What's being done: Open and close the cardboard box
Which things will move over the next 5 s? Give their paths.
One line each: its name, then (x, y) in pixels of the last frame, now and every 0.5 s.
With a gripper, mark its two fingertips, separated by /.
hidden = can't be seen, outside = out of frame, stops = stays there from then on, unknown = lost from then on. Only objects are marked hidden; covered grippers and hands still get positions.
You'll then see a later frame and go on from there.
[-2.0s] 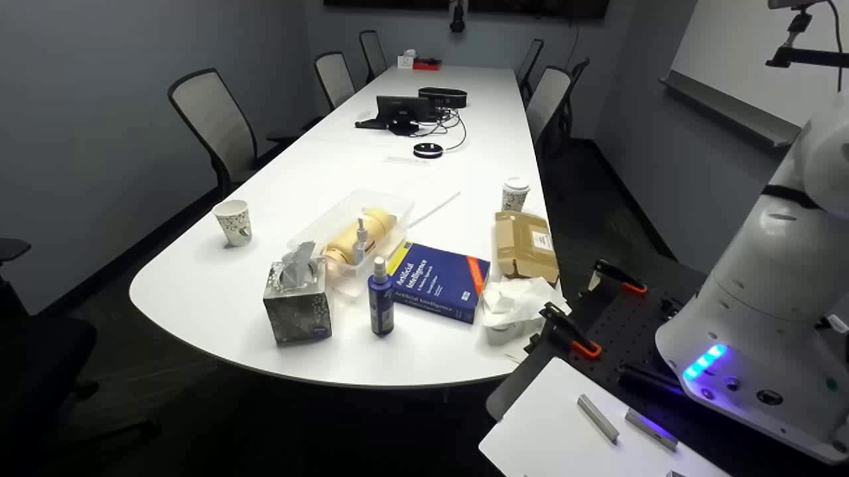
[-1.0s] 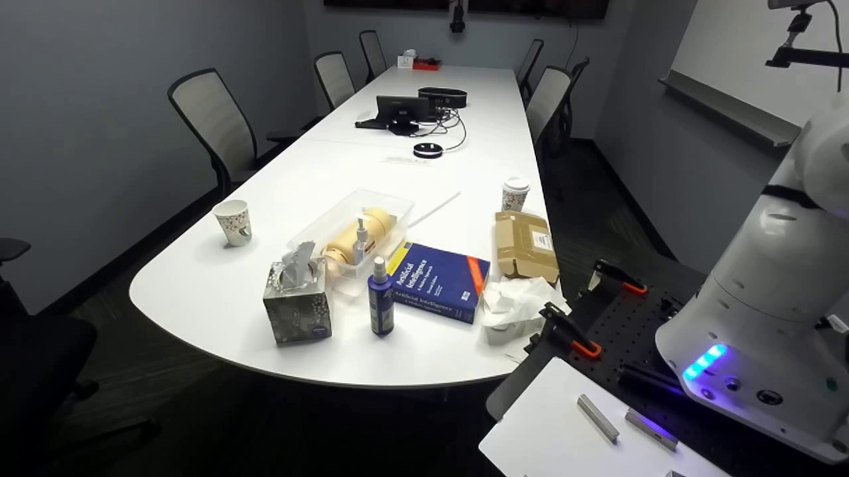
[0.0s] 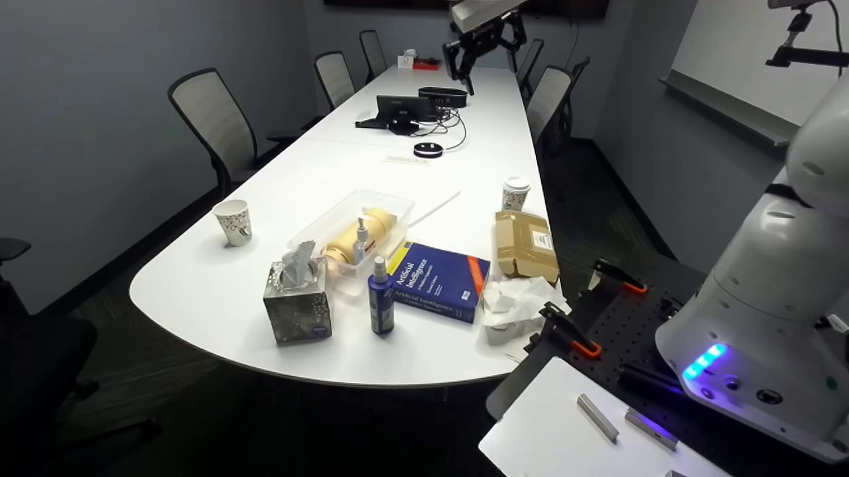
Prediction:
gripper: (510, 72)/(471, 93) (503, 130)/(472, 156) (506, 172)/(480, 199) (512, 199)/(489, 223) (511, 220)/(489, 242) (514, 229)/(492, 251) (518, 233)/(502, 249) (512, 240)/(509, 243) (503, 229)/(501, 231) (503, 218)/(501, 219) (510, 227)/(507, 227)

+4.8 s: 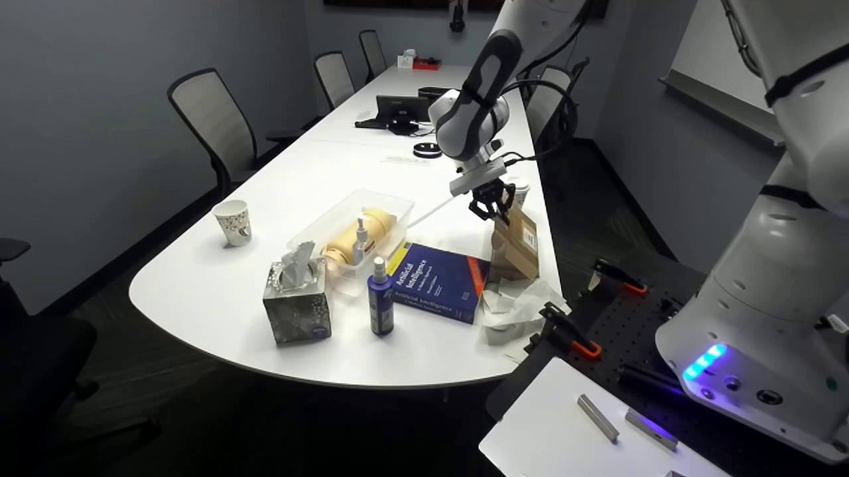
brown cardboard box: (513, 245) (515, 250) (520, 249) (528, 245) (531, 244) (532, 244) (530, 246) (527, 248) (524, 249) (517, 252) (514, 254)
gripper: (507, 223)/(505, 225) (519, 223)/(516, 224) (538, 215)/(535, 215) (547, 212)/(544, 212) (550, 211)/(547, 210) (552, 210)/(549, 210) (548, 208)/(545, 207) (543, 210)/(540, 210) (538, 214)/(535, 215) (517, 225)/(515, 227) (502, 232)/(500, 234)

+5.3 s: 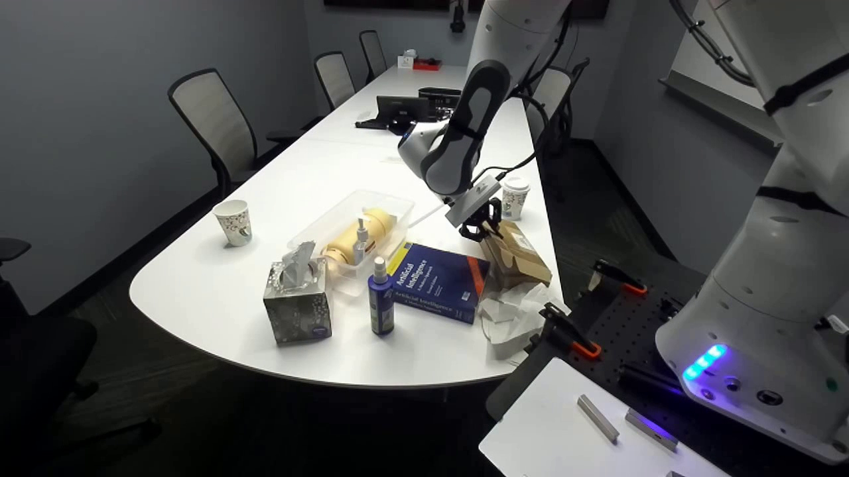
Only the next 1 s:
gripper: (500, 238)/(498, 239) (501, 240)/(495, 246) (503, 212)/(480, 228)

